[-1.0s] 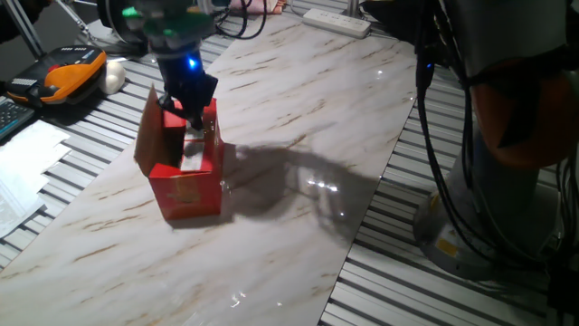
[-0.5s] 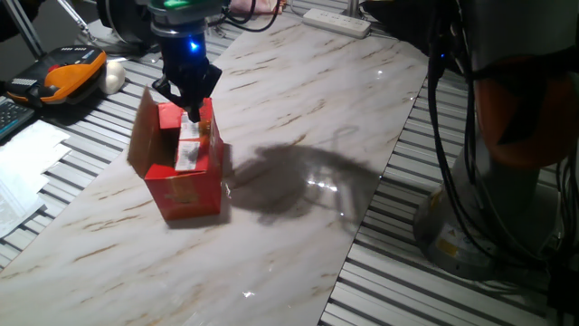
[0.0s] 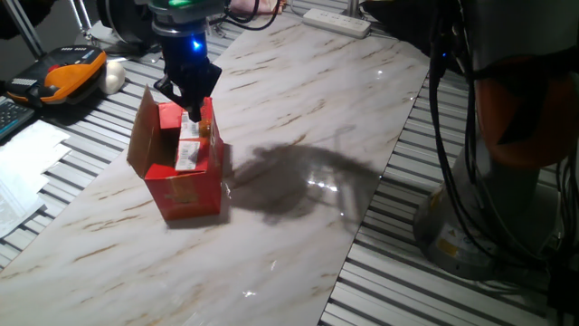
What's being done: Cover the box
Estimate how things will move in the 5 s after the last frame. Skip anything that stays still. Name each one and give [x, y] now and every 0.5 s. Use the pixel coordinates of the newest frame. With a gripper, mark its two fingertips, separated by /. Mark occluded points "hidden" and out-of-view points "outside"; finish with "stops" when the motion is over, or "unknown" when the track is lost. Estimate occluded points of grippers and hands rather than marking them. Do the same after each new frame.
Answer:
gripper: [195, 118]/[195, 118] [194, 118]/[194, 118] [161, 109]/[161, 109] [144, 114]/[144, 114] [143, 114]/[143, 114] [143, 114]/[143, 114] [124, 113]/[124, 113] [117, 121]/[117, 121] [133, 121]/[133, 121] [141, 119]/[141, 119] [141, 115]/[141, 115]

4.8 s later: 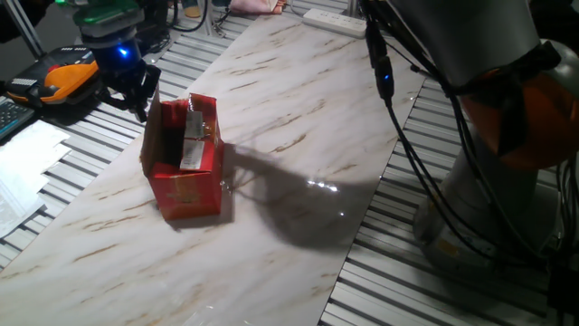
gripper: [141, 118]/[141, 118] [140, 115]/[140, 115] [140, 121]/[140, 121] [147, 128]/[147, 128] [143, 118]/[143, 118] [152, 121]/[152, 121] [163, 128]/[163, 128] [165, 136]/[165, 136] [165, 139]/[165, 139] [165, 136]/[165, 136] [159, 123]/[159, 123]

